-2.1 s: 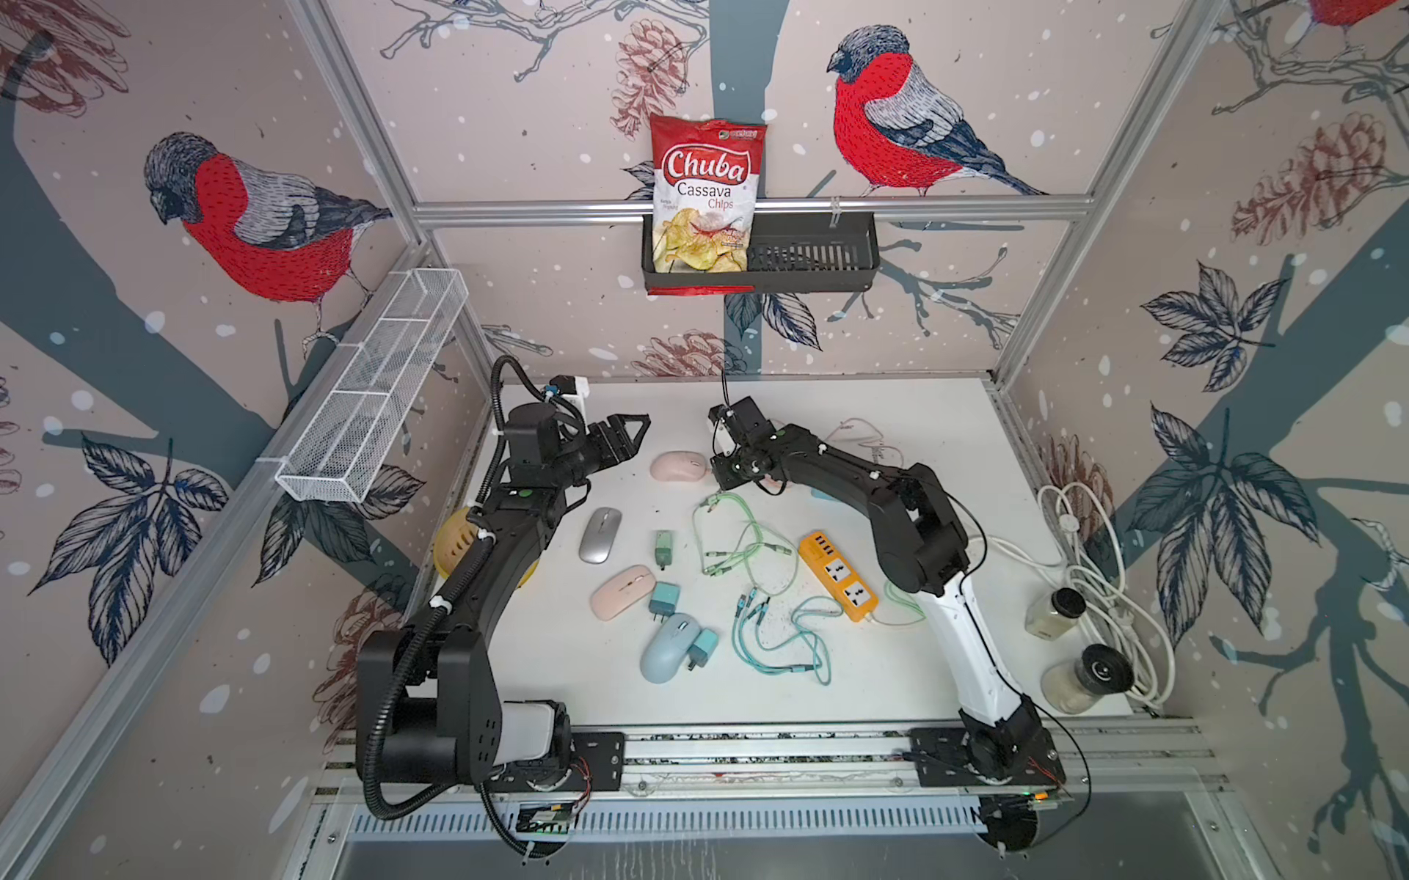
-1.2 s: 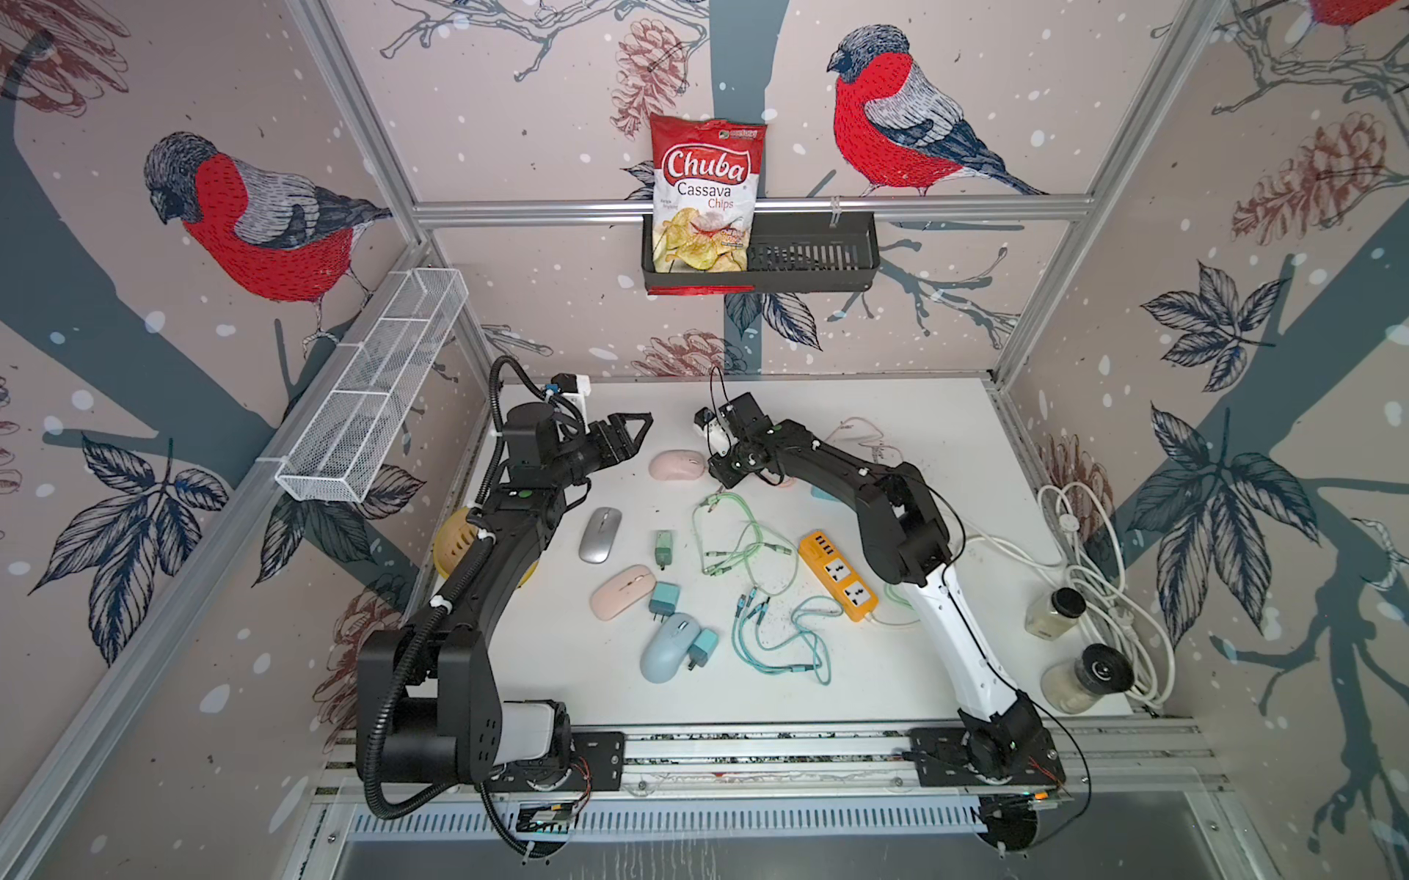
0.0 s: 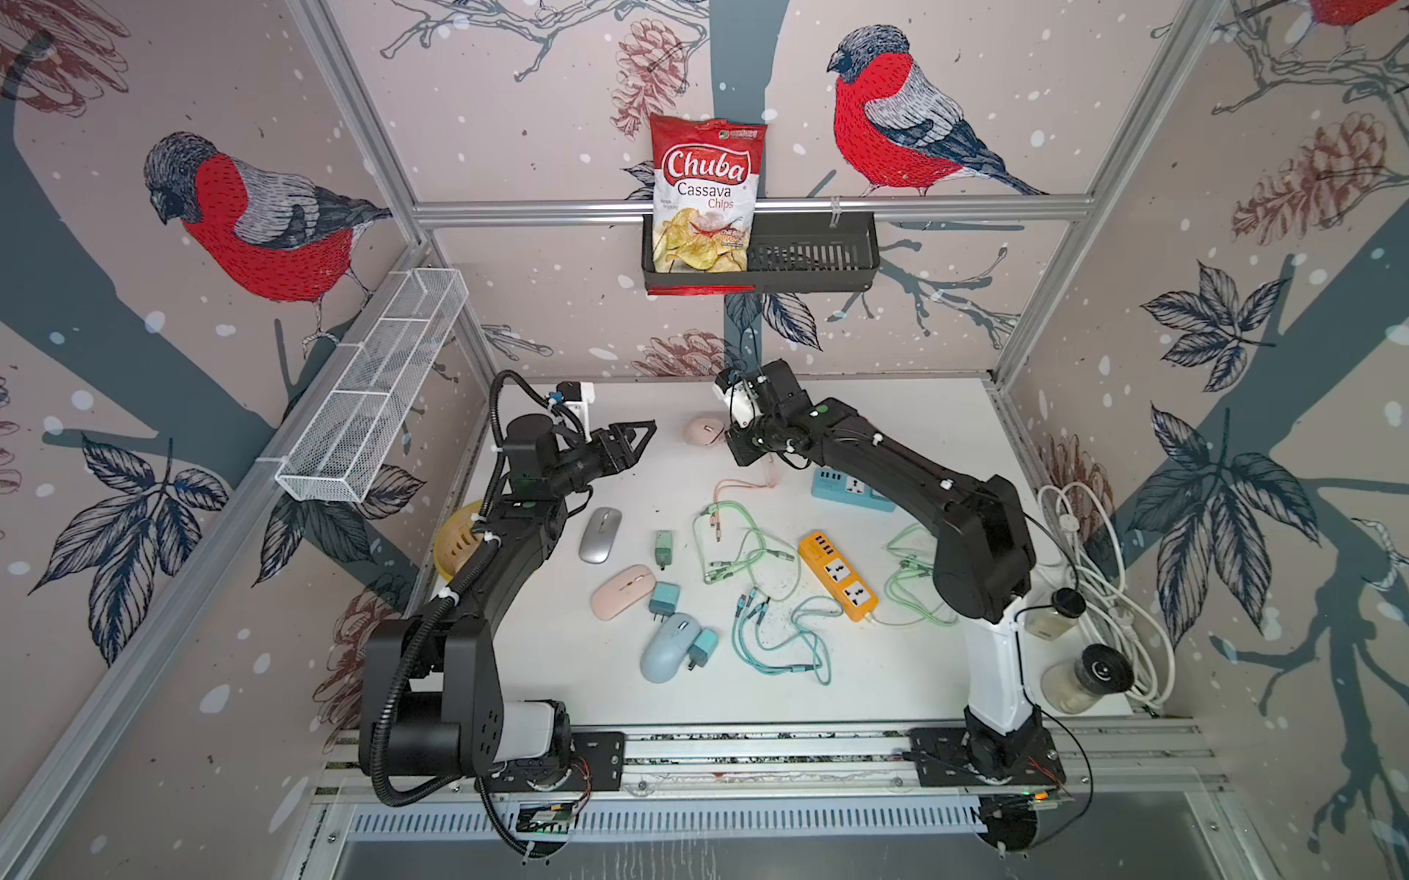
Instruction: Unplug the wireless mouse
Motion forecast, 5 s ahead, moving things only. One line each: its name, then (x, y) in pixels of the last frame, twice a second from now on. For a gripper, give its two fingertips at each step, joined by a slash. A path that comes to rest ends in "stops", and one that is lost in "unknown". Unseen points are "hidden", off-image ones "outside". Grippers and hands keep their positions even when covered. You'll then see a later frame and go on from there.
pink wireless mouse: (709, 431) (727, 471) (716, 544) (689, 583) (688, 583) (685, 583) (685, 583) (691, 561) (709, 509) (735, 479) (733, 487)
pink charging cable: (788, 462) (802, 477) (807, 493) (819, 484) (821, 484) (821, 484) (821, 484) (819, 478) (815, 465) stops
teal charger plug: (663, 598) (663, 598) (658, 604) (641, 625) stops
robot's left gripper: (635, 431)/(654, 425) (690, 455)/(717, 489) (706, 480)/(728, 524) (661, 448)/(697, 483) (648, 442)/(689, 473) (648, 441)/(689, 473) (649, 442)/(689, 474) (650, 442)/(690, 474) (664, 448)/(700, 481) (714, 478)/(742, 522) (712, 477)/(740, 520)
robot's right gripper: (728, 439)/(729, 438) (758, 458)/(759, 457) (776, 485)/(776, 485) (750, 548)/(772, 536) (722, 553)/(744, 550) (723, 531)/(723, 531) (723, 530)/(741, 533) (713, 537)/(713, 537) (727, 466)/(727, 466) (763, 436)/(763, 436) (752, 449)/(753, 449)

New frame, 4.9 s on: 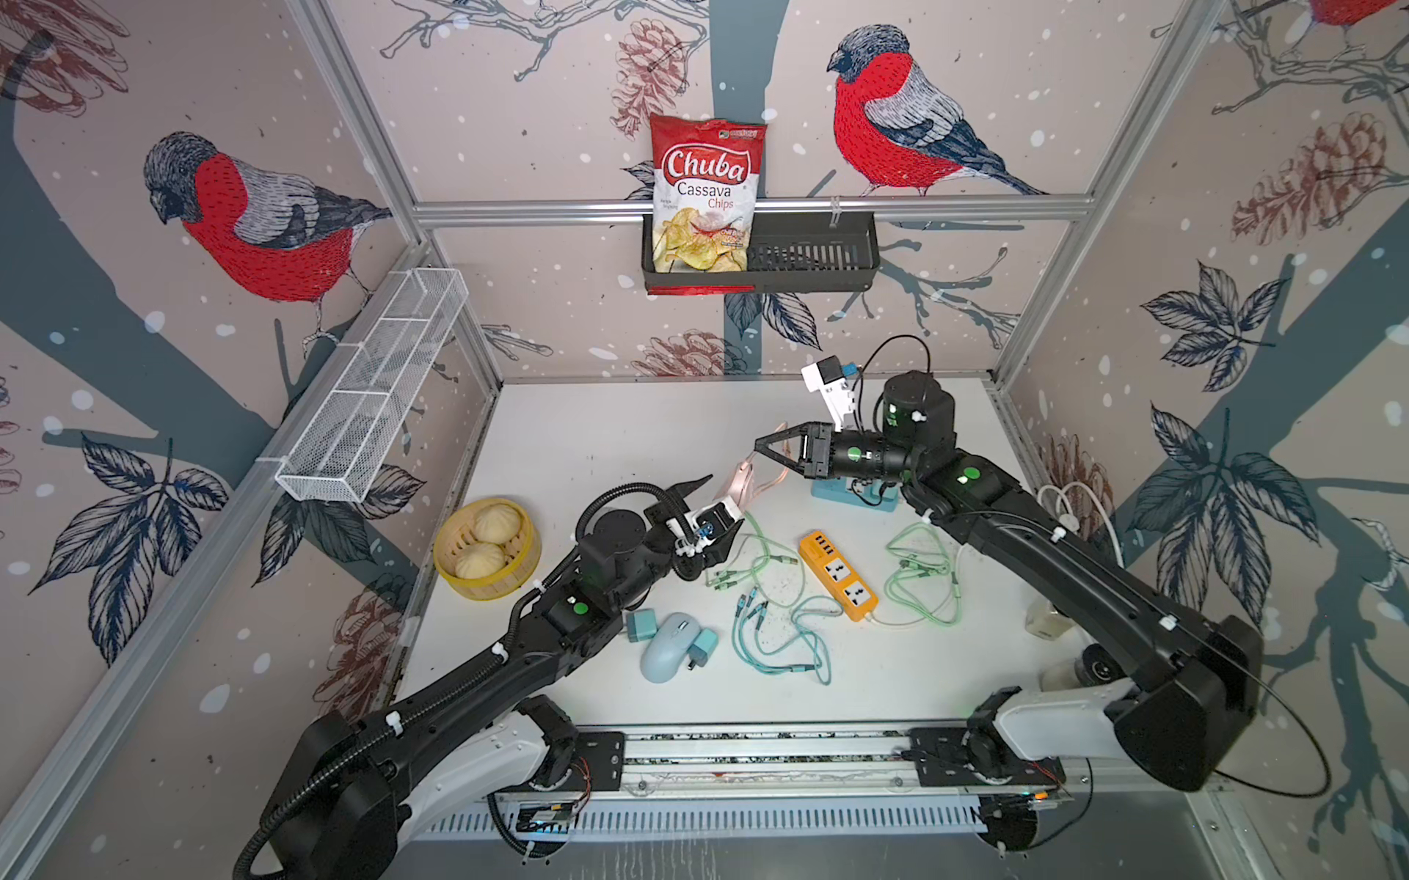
pink wireless mouse: (735, 486) (726, 489) (721, 494) (719, 499) hidden (656, 475) (647, 484) (633, 483) stops
pink charging cable: (815, 464) (811, 469) (809, 468) (807, 463) (801, 469) (788, 502) (793, 497) (789, 496) (779, 475) (771, 449) (773, 448)
robot's left gripper: (712, 477)/(740, 520) (715, 486)/(726, 502) (717, 487)/(731, 509) (725, 482)/(738, 505) (698, 471)/(715, 488) (661, 469)/(672, 462) (649, 480)/(659, 468) (630, 486)/(649, 462) (610, 456)/(639, 430) (613, 444)/(640, 419) (635, 438)/(662, 419)
robot's right gripper: (756, 445)/(757, 445) (743, 461)/(743, 461) (738, 461)/(748, 461) (756, 454)/(757, 454) (808, 439)/(808, 439) (798, 473)/(798, 473) (796, 475)/(796, 475) (787, 476)/(788, 476) (768, 440)/(769, 440) (735, 421)/(762, 425) (843, 474)/(878, 479)

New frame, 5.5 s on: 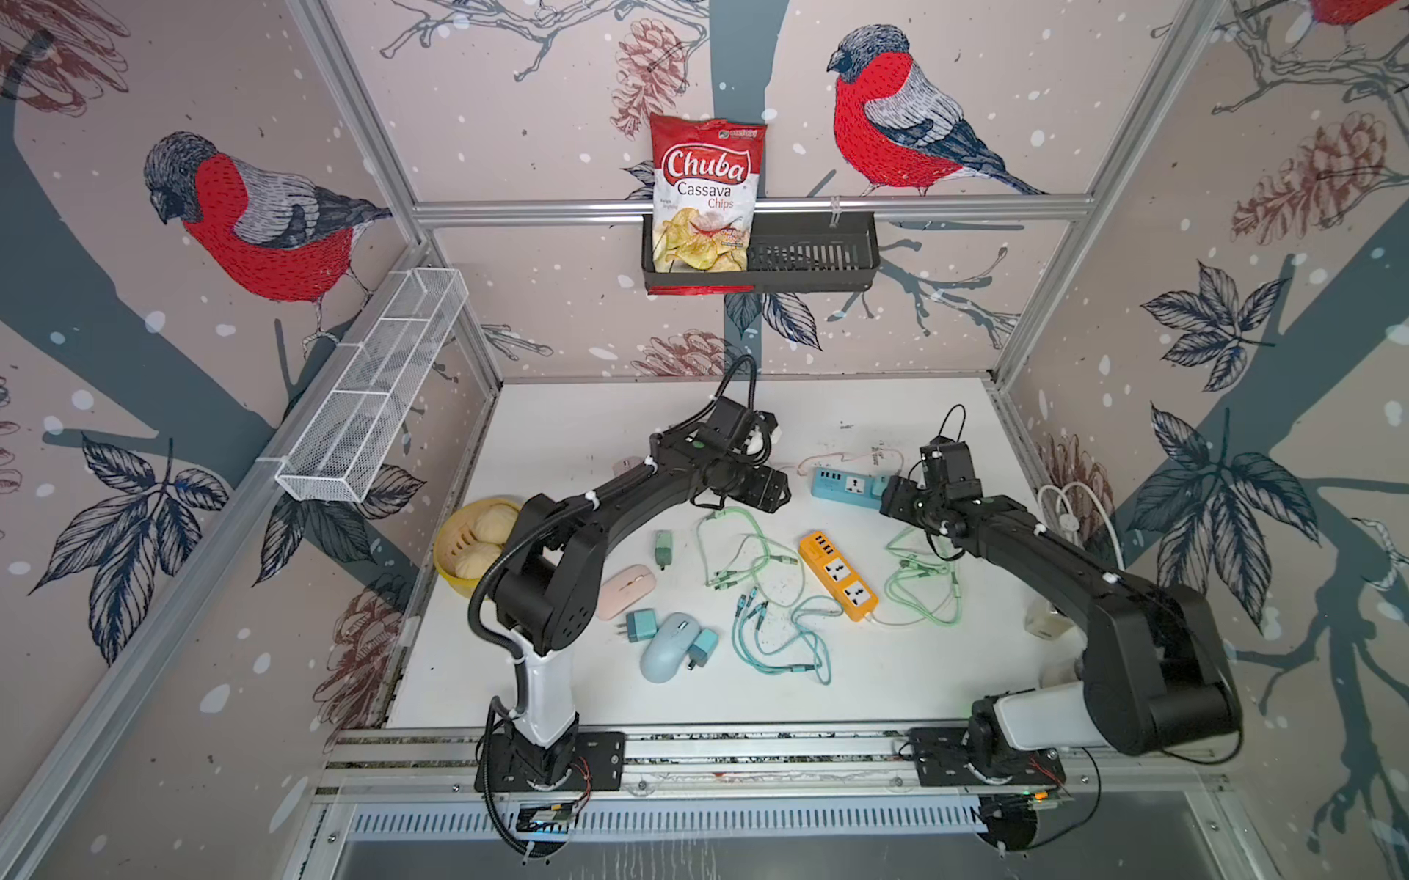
robot's left gripper: (755, 486)/(790, 498) (794, 466)/(831, 482) (795, 462)/(833, 478) (795, 462)/(833, 478) (787, 463)/(826, 481) (788, 476)/(810, 524) (789, 487)/(801, 520) (790, 488)/(797, 506) (781, 488)/(789, 505) (781, 483)/(789, 500) (760, 474)/(769, 488)
robot's right gripper: (884, 496)/(921, 508) (874, 478)/(906, 489) (868, 475)/(898, 485) (874, 476)/(893, 480) (873, 455)/(893, 460) (813, 485)/(828, 487) (778, 494)/(789, 494) (782, 491)/(794, 491) (806, 478)/(807, 478) (833, 444)/(834, 444) (841, 401)/(842, 401)

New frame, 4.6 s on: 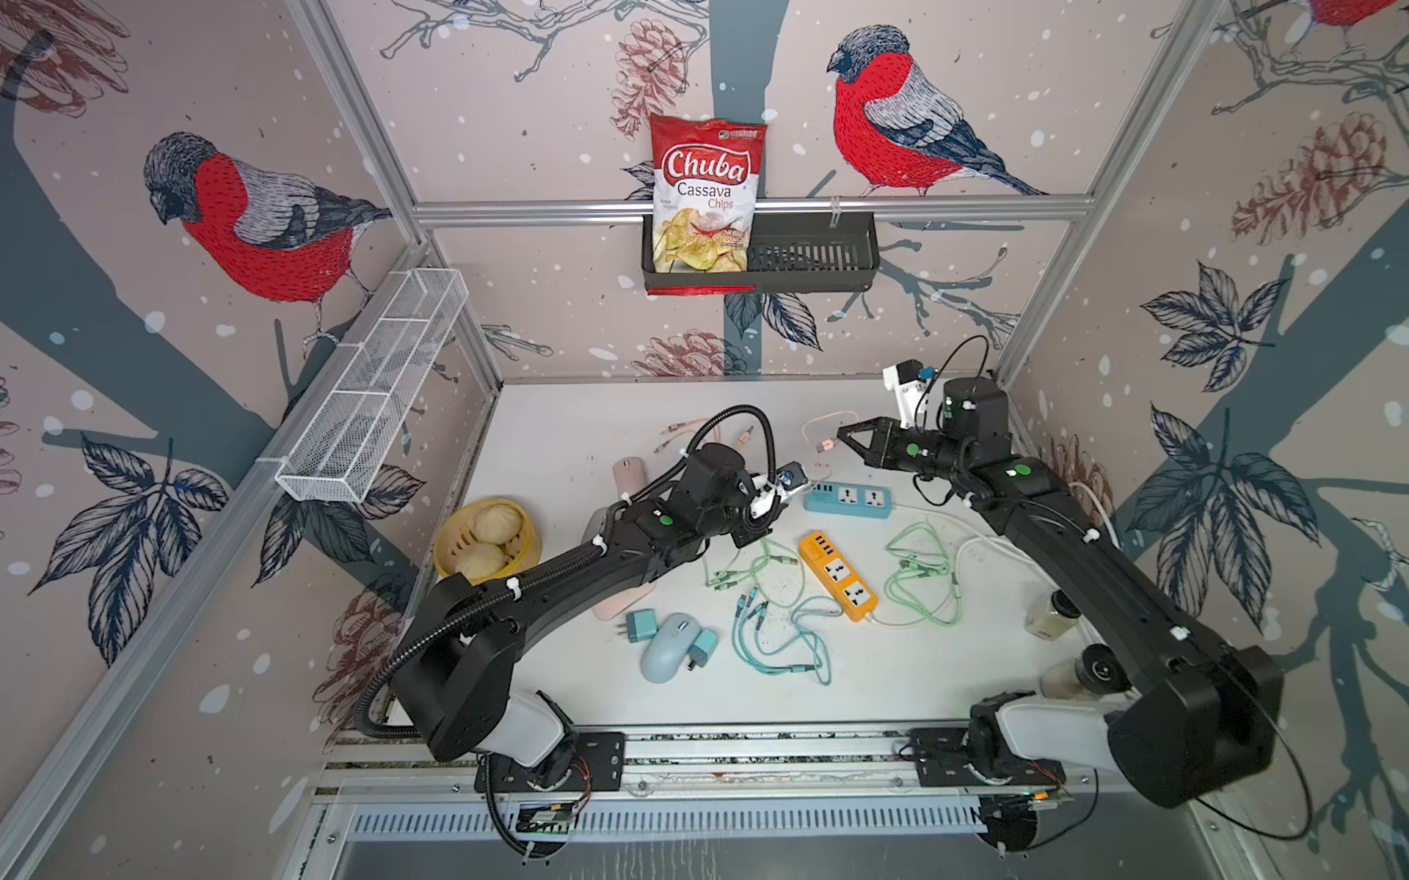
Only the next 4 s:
robot's left gripper: (777, 489)/(785, 505) (755, 469)/(765, 483) (750, 469)/(761, 482) (749, 470)/(759, 484) (746, 474)/(756, 487) (728, 482)/(738, 486) (698, 473)/(736, 483) (602, 495)/(655, 499) (536, 519)/(594, 508)
robot's right gripper: (840, 432)/(841, 433) (843, 378)/(844, 378) (821, 416)/(823, 417) (820, 427)/(842, 433) (789, 447)/(807, 451) (823, 445)/(845, 448) (904, 452)/(958, 464) (934, 492)/(992, 507) (944, 508)/(1002, 523)

